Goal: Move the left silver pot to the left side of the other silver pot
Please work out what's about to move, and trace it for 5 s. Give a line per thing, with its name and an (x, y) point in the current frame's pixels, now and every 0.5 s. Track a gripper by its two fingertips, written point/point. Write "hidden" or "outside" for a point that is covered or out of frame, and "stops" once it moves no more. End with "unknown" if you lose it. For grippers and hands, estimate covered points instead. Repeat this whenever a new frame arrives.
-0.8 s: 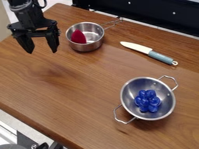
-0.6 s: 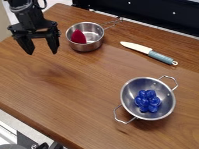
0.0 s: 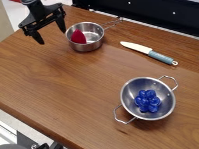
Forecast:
silver pot with long handle: (86, 36) (86, 36) (85, 36) (85, 36) (85, 36) (85, 35) (86, 35) (77, 38) (65, 52) (59, 76) (57, 82)
red toy strawberry: (78, 37) (78, 37) (79, 37) (82, 38) (84, 38) (85, 37) (87, 36) (77, 39) (65, 53) (60, 80) (59, 88)
black robot gripper: (43, 44)/(64, 33) (50, 44)/(69, 32) (55, 45)/(73, 33) (56, 47)/(75, 36) (58, 48)/(76, 39) (63, 47)/(75, 40) (68, 46)/(74, 41) (59, 50)/(63, 47) (46, 68)/(50, 64) (40, 94)/(45, 90) (35, 99)/(45, 92)

